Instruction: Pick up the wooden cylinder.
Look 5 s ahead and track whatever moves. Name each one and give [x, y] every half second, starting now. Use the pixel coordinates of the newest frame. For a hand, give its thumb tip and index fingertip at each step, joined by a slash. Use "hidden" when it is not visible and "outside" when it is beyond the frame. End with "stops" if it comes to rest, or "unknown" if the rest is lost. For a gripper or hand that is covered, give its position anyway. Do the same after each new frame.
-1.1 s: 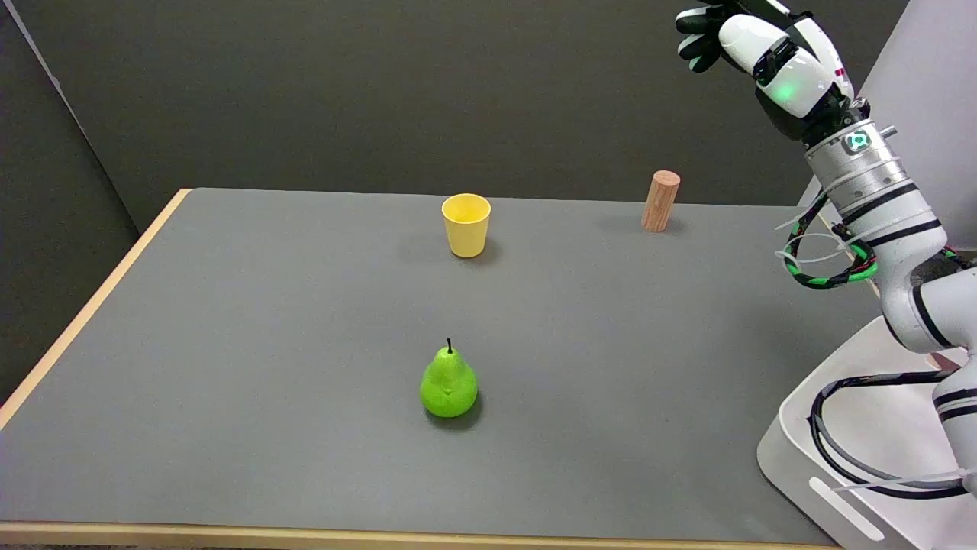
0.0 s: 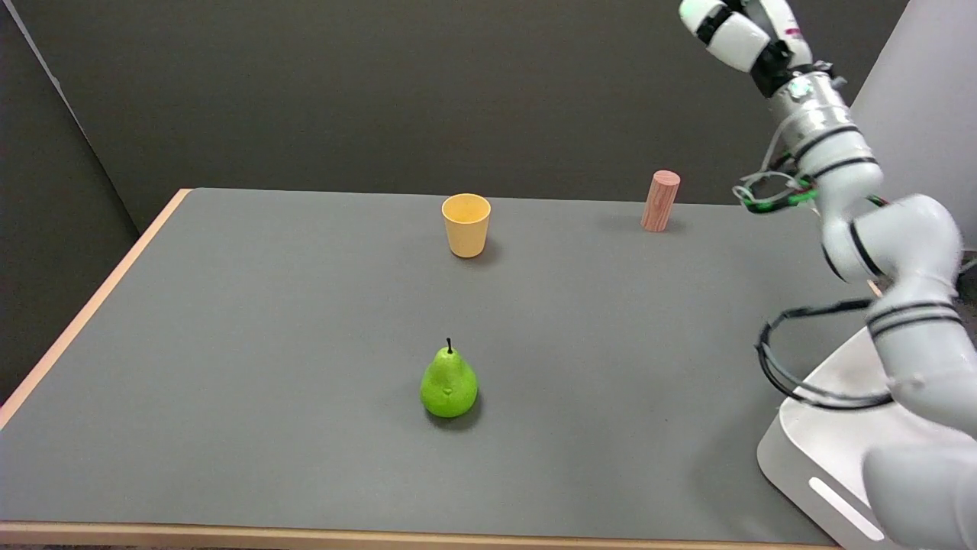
white five-fingered robot hand: outside outside outside [637, 112]/[658, 70] [643, 142]/[664, 100] [644, 171]/[664, 130] [641, 188]/[659, 145] [643, 202]/[658, 159] [643, 208]/[657, 167] [644, 214]/[655, 175] [643, 203]/[653, 163]

